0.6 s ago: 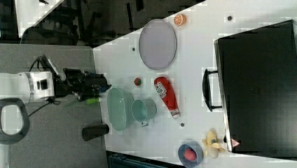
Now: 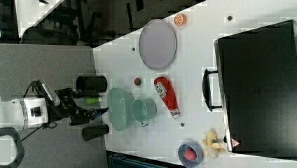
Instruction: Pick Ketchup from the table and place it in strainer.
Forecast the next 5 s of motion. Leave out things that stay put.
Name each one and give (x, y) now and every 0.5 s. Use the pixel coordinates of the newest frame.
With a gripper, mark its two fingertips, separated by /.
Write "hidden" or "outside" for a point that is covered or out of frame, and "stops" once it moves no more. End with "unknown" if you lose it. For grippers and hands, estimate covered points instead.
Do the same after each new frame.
red ketchup bottle: (167, 96) (167, 96) (167, 96) (167, 96) (165, 95) (154, 94) (143, 93) (125, 93) (116, 100) (108, 108) (110, 110)
robot gripper: (109, 109)/(100, 94) (131, 101)/(124, 93) (154, 93)/(149, 92) (167, 95)/(162, 94) (173, 99)/(168, 97) (162, 97)/(157, 96) (150, 95)/(145, 95) (132, 94)/(128, 95) (123, 103)/(119, 103) (113, 112)/(110, 112) (114, 115)/(111, 115)

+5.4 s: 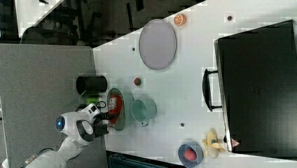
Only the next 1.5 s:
robot gripper: (118, 116)/(115, 115) (113, 108)/(108, 110) (113, 107)/(99, 99) (115, 106)/(90, 87)

